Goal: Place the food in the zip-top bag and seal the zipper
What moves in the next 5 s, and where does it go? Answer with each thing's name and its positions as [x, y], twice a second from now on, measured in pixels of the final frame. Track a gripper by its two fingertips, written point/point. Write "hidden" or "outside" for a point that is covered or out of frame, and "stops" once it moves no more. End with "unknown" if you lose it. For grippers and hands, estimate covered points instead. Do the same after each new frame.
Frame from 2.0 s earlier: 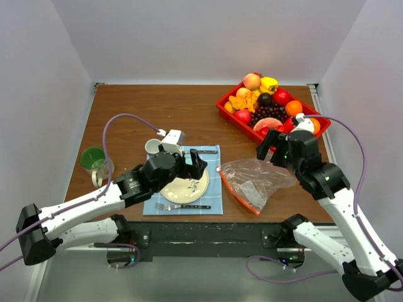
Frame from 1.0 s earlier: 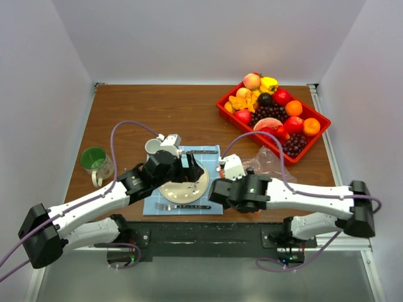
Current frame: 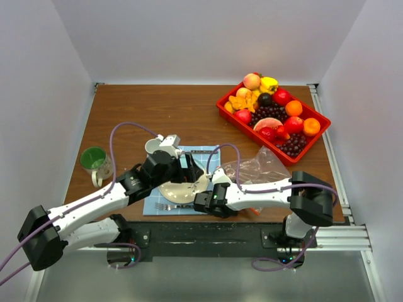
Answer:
clear zip-top bag with orange zipper: [254, 180] [246, 171] [234, 156] [227, 152] [222, 150] [217, 149] [216, 149] [206, 144] [193, 127] [186, 114] [188, 110]
robot's left gripper: [184, 170]/[202, 171] [188, 170]/[203, 171] [198, 164]/[210, 166] [207, 147]/[215, 148] [207, 146]/[207, 146] [205, 145]/[205, 145] [205, 143]/[205, 143] [201, 143]/[201, 143] [190, 113]/[190, 113] [188, 107]/[188, 107] [197, 95]/[197, 95]
robot's right gripper: [240, 201]/[246, 197] [240, 180]/[240, 180] [231, 165]/[231, 165] [226, 161]/[226, 161] [218, 153]/[233, 151] [208, 148]/[222, 147] [208, 146]/[220, 145] [226, 142]/[226, 142] [222, 126]/[223, 126] [199, 118]/[212, 118] [210, 106]/[224, 108]

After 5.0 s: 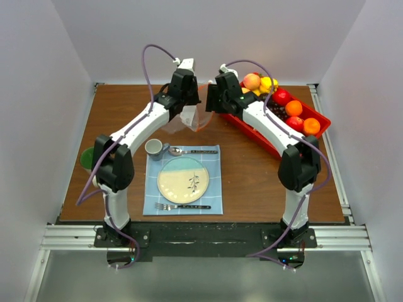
clear zip-top bag with orange zipper: [188, 110] [188, 109] [187, 112] [188, 115] [188, 116] [190, 115] [192, 117] [198, 116] [203, 114] [202, 113] [200, 111]
pinkish-red apple: hidden [242, 118] [242, 118] [242, 118] [242, 117] [243, 106] [227, 106] [217, 112] [214, 115] [200, 119] [191, 123]
robot's left gripper: [197, 96]/[197, 96] [197, 97]/[197, 97] [199, 102]/[199, 102] [201, 105]/[201, 105] [202, 106]/[202, 106] [202, 105]/[202, 105] [206, 106]/[206, 106] [210, 103]/[210, 103] [213, 100]/[213, 100] [211, 98]/[211, 98] [206, 97]/[206, 97]
robot's right gripper: [208, 107]/[222, 108] [237, 98]/[254, 102] [234, 112]/[252, 116] [235, 112]/[250, 116] [236, 113]/[249, 117] [241, 96]/[255, 101] [212, 101]/[226, 104] [210, 111]/[224, 115] [211, 106]/[226, 111] [209, 104]/[229, 109] [220, 89]/[241, 95]

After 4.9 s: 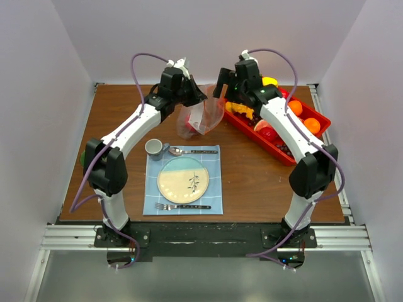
dark red round fruit: [267, 134] [267, 134] [267, 134] hidden hidden hidden [217, 105] [211, 116] [202, 124] stops
robot's right gripper: [215, 92]/[236, 98] [252, 107]/[273, 113] [261, 126]/[281, 133] [259, 131]/[275, 139] [262, 128]/[277, 135] [246, 101]/[262, 107] [210, 101]/[227, 104] [209, 104]/[229, 107] [223, 100]/[245, 104] [273, 110]/[293, 119] [272, 129]/[288, 134]

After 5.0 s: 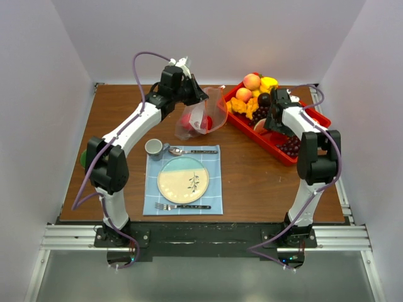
orange-red pepper: [281, 132] [281, 132] [278, 127] [260, 109] [221, 102] [211, 116] [205, 125] stops
robot's right gripper: [272, 130]/[288, 135] [276, 131]/[286, 134] [278, 128]/[282, 130] [268, 114]/[273, 116] [219, 103]/[224, 104] [205, 107]/[223, 109] [209, 99]/[227, 102] [221, 99]/[241, 102] [278, 115]/[297, 124] [286, 124]/[303, 135] [285, 121]/[301, 131]

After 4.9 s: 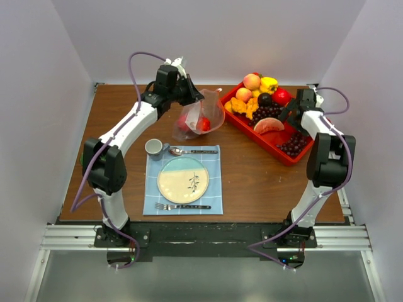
clear zip-top bag with orange zipper: [200, 116] [200, 116] [200, 116] [201, 116] [199, 115] [199, 115] [201, 113] [204, 111] stops
orange-red pepper: [204, 124] [204, 124] [204, 124] [205, 123] [205, 123] [203, 124] [204, 122] [208, 118] stops
red apple with yellow top: [293, 125] hidden hidden [231, 104] [213, 111] [206, 110] [192, 107] [200, 110] stops
orange: hidden [293, 108] hidden [298, 115] [298, 115] [298, 115] [298, 115] [298, 115] [298, 115] [298, 115] hidden
robot's left gripper: [203, 97]/[203, 97] [204, 97]/[204, 97] [204, 97]/[204, 97] [204, 96]/[204, 96] [203, 95]/[203, 95] [203, 95]/[203, 95] [202, 91]/[202, 91] [204, 88]/[204, 88] [205, 86]/[205, 86] [204, 86]/[204, 86] [203, 89]/[203, 89]
robot's right gripper: [285, 121]/[301, 131] [287, 124]/[298, 131] [286, 112]/[299, 121] [227, 102]/[243, 106] [203, 107]/[222, 111] [210, 95]/[232, 99] [268, 88]/[288, 96] [276, 95]/[292, 104] [277, 91]/[291, 101] [279, 96]/[291, 105] [276, 88]/[289, 97]

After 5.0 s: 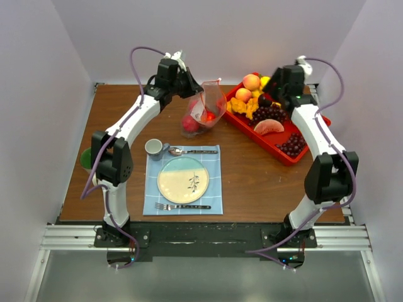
glossy red tomato: hidden hidden [207, 110] [199, 107] stops
robot's right gripper: [266, 88]/[280, 96] [203, 92]/[219, 96] [201, 92]/[222, 96] [229, 90]/[250, 95] [295, 110]/[313, 123] [293, 113]/[308, 125] [297, 98]/[313, 110] [292, 106]/[308, 117] [291, 113]/[302, 120] [290, 97]/[303, 105] [230, 90]/[246, 94]

